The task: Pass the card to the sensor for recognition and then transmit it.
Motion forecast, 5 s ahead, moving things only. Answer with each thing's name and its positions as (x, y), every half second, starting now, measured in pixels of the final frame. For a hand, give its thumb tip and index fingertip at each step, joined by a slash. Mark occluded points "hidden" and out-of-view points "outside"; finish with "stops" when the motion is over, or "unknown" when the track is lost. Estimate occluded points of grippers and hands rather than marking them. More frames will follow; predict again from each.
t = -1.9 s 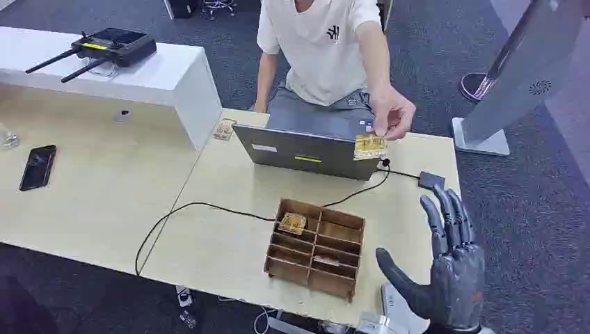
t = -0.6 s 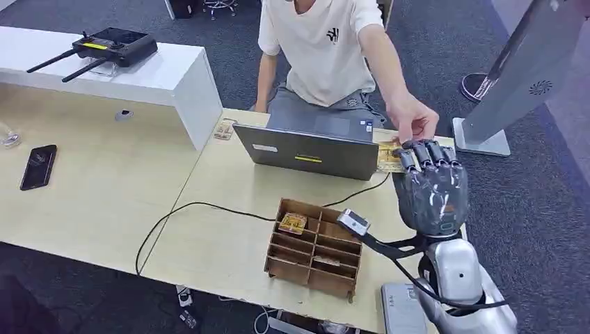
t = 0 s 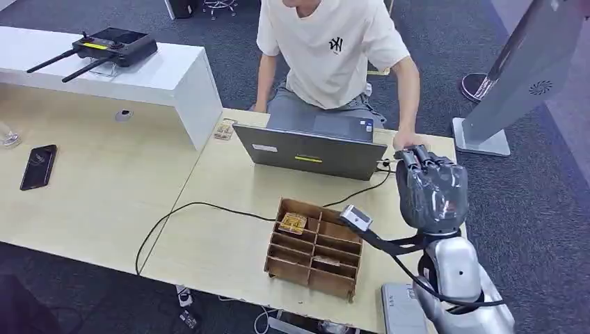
yellow printed card: hidden hidden (460, 192) (437, 238) (415, 283) (385, 310) (381, 313) (395, 305) (396, 292) (398, 280) (406, 278)
black robot hand: (405, 162)/(400, 154) (415, 171)/(412, 161) (478, 198)/(481, 190) (453, 244)/(458, 234) (428, 290)/(434, 278) (396, 315)/(406, 302) (392, 317)/(401, 303) (406, 308)/(412, 296) (406, 296)/(409, 283) (406, 284)/(406, 271) (413, 281)/(414, 269)
human hand on the right: (397, 150)/(408, 156) (386, 162)/(396, 164) (389, 160)/(402, 167) (388, 161)/(400, 168) stops
human hand on the left: (265, 113)/(258, 116) (285, 105)/(277, 110) (328, 125)/(313, 132) (307, 113)/(296, 119) (286, 101)/(279, 106) outside outside outside outside outside outside

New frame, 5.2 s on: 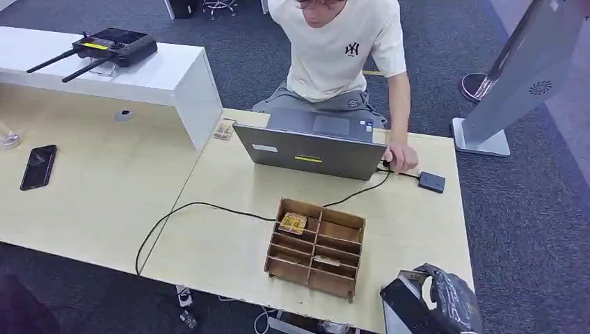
yellow printed card: (410, 279) (407, 280) (407, 284) (409, 290) (409, 289) (409, 289) (407, 290) (405, 291) (401, 293) stops
black robot hand: (417, 281)/(418, 269) (413, 282)/(414, 270) (413, 285)/(415, 273) (416, 290)/(419, 278) (416, 290)/(419, 278) (416, 290)/(419, 278) (414, 291)/(417, 279) (411, 293)/(414, 280) (407, 295)/(411, 283) stops
human hand on the left: outside outside (250, 103)/(244, 109) (259, 113)/(253, 116) outside outside outside outside outside outside outside

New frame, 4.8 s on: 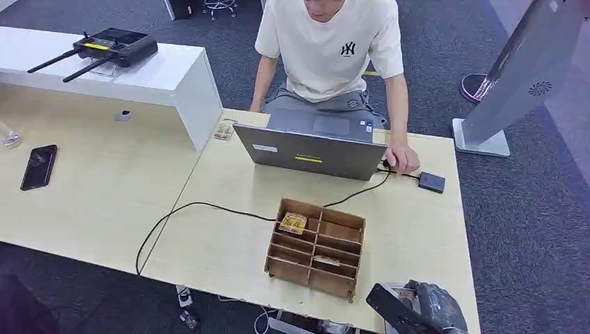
yellow printed card: (398, 295) (399, 295) (399, 295) (401, 291) (407, 276) (387, 262) (368, 247) (358, 197) (381, 126) (399, 132) hidden
black robot hand: (405, 297)/(408, 285) (405, 297)/(408, 285) (406, 297)/(408, 285) (408, 293)/(411, 281) (412, 279)/(412, 268) (401, 263)/(397, 253) (389, 247)/(382, 238) (377, 198)/(376, 187) (389, 132)/(392, 119) (388, 136)/(402, 105) (375, 155)/(407, 107)
human hand on the right: (390, 163)/(400, 173) (390, 163)/(400, 173) (390, 163)/(400, 173) (390, 163)/(400, 173) (390, 163)/(399, 173) (371, 138)/(384, 154) (352, 113)/(369, 134) (339, 114)/(354, 142) (357, 122)/(371, 125) (390, 134)/(401, 138) (395, 163)/(407, 165)

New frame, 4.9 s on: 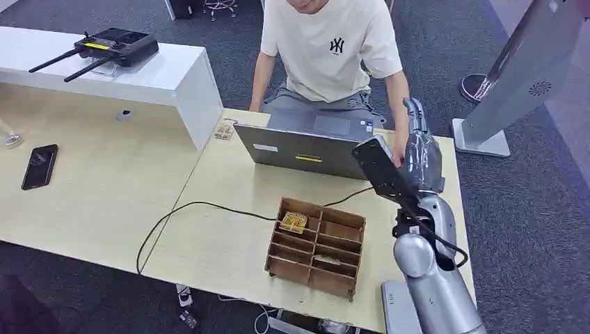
yellow printed card: hidden (401, 167) (410, 160) (405, 155) (403, 157) (403, 158) (404, 157) (404, 156) (406, 155) (409, 155) (411, 153)
black robot hand: (380, 146)/(407, 101) (354, 191)/(411, 134) (341, 249)/(390, 188) (333, 269)/(378, 208) (339, 264)/(355, 226) (349, 262)/(359, 238) (354, 256)/(357, 245) (346, 252)/(349, 242) (335, 250)/(338, 233) (333, 249)/(335, 227) (335, 250)/(337, 232)
human hand on the right: (395, 162)/(407, 164) (395, 166)/(407, 168) (404, 155)/(414, 164) (399, 155)/(409, 167) (398, 153)/(410, 163) (398, 154)/(410, 164) (398, 153)/(410, 164) (399, 153)/(411, 164) (400, 152)/(412, 162) (402, 152)/(414, 161) (401, 157)/(418, 161)
human hand on the left: outside outside outside outside (324, 105)/(318, 118) (330, 104)/(324, 121) (333, 106)/(327, 124) (330, 102)/(325, 118) (329, 103)/(322, 118) (330, 104)/(325, 120) (331, 97)/(327, 111)

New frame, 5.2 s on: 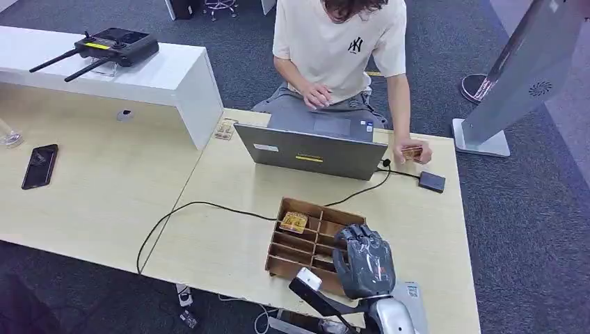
yellow printed card: (412, 152) (411, 152) (411, 153) (411, 153) (411, 153) (412, 153) (412, 153) (413, 153) (411, 154) (398, 149) hidden
yellow printed card: (340, 241) (340, 241) (340, 241) (341, 240) (347, 238) (349, 238) (350, 237) (352, 235) (353, 240) (353, 231) (362, 180)
black robot hand: (336, 251)/(337, 235) (341, 249)/(343, 233) (349, 246)/(350, 231) (347, 248)/(349, 231) (347, 247)/(349, 235) (348, 245)/(350, 233) (350, 241)/(352, 230) (356, 239)/(359, 229) (368, 246)/(372, 237) (368, 236)/(372, 227) (369, 186)/(373, 175)
human hand on the right: (401, 160)/(420, 161) (401, 159)/(419, 162) (401, 160)/(419, 162) (401, 160)/(419, 162) (401, 160)/(419, 162) (401, 159)/(419, 162) (402, 159)/(419, 161) (402, 159)/(419, 162) (401, 155)/(418, 162) (390, 134)/(408, 160) (368, 136)/(393, 146)
human hand on the left: (331, 93)/(327, 104) (365, 58)/(372, 60) (364, 54)/(370, 56) (365, 51)/(372, 50) (365, 51)/(372, 49) (365, 51)/(372, 49) (365, 51)/(372, 49) (363, 58)/(369, 58) (354, 87)/(354, 98) (266, 111)/(259, 114) outside

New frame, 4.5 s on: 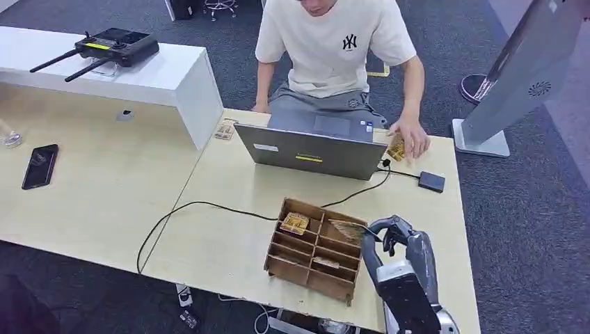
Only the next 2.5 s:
yellow printed card: (353, 231) (362, 180) (372, 130) (376, 132) hidden (406, 151)
black robot hand: (368, 236)/(372, 227) (369, 186)/(373, 175) (371, 136)/(374, 123) (363, 159)/(373, 116) (355, 204)/(389, 132) (351, 224)/(415, 164)
human hand on the right: (390, 134)/(408, 160) (368, 136)/(393, 146) (346, 138)/(377, 132) (378, 142)/(398, 147) (401, 157)/(415, 165) (396, 158)/(412, 163)

